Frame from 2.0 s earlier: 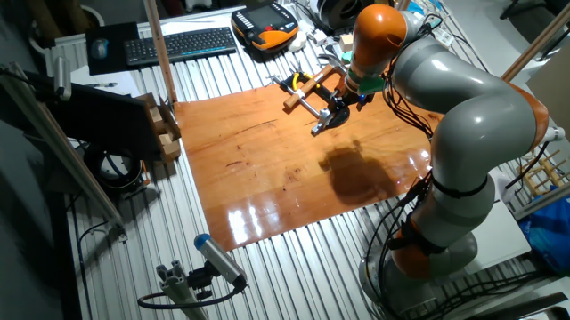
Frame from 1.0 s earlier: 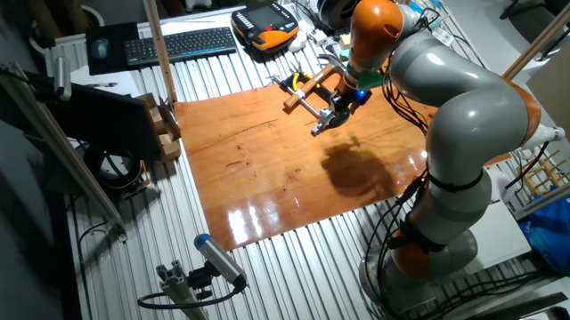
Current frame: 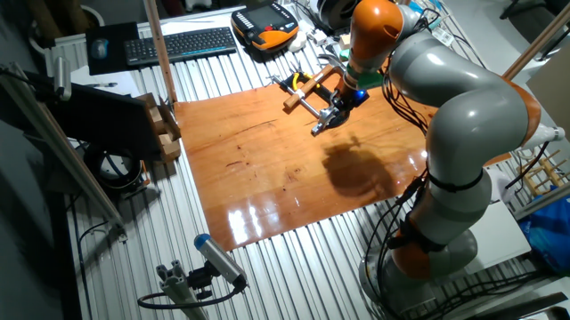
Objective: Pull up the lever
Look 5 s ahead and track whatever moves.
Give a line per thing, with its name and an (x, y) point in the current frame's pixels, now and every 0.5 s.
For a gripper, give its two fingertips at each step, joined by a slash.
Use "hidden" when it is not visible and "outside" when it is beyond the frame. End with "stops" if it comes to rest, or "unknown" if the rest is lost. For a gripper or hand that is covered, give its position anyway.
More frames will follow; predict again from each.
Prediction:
gripper: (344, 115)/(344, 115) (342, 115)/(342, 115) (341, 113)/(341, 113) (338, 111)/(338, 111) (335, 108)/(335, 108) (338, 105)/(338, 105) stops

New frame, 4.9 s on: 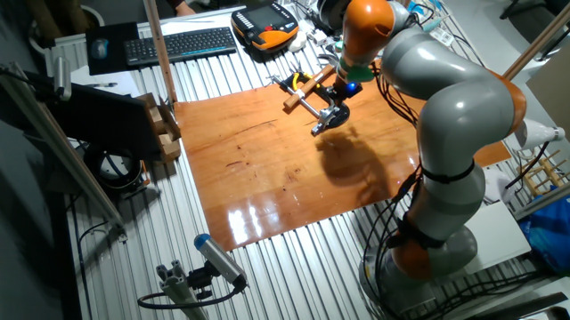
gripper: (338, 103)/(338, 103) (335, 95)/(335, 95) (337, 88)/(337, 88) (341, 83)/(341, 83) (342, 82)/(342, 82) (343, 86)/(343, 86) stops

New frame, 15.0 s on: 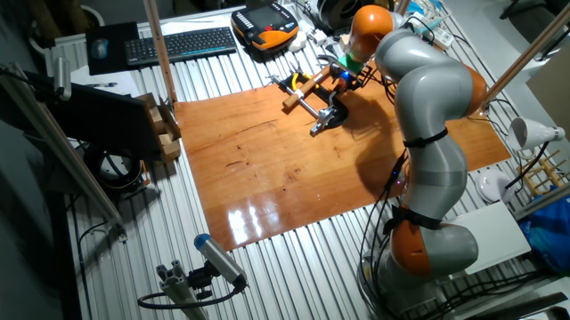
gripper: (333, 83)/(344, 91) (333, 85)/(343, 92) (332, 86)/(342, 92) (332, 86)/(342, 93) (333, 87)/(342, 94) (334, 89)/(340, 93) (335, 88)/(341, 93) (335, 86)/(341, 91) (334, 83)/(341, 87) (334, 79)/(340, 83) (332, 77)/(339, 81)

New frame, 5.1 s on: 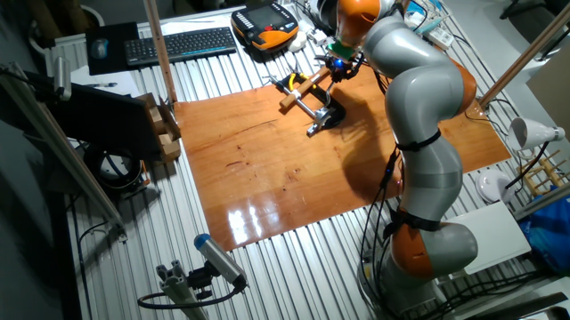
gripper: (332, 76)/(339, 80) (331, 76)/(338, 80) (331, 77)/(338, 81) (331, 78)/(338, 82) (331, 78)/(338, 82) (329, 76)/(341, 83) (330, 69)/(345, 78) (336, 64)/(347, 70) (344, 65)/(348, 66) (352, 62)/(352, 62) (354, 64)/(354, 64)

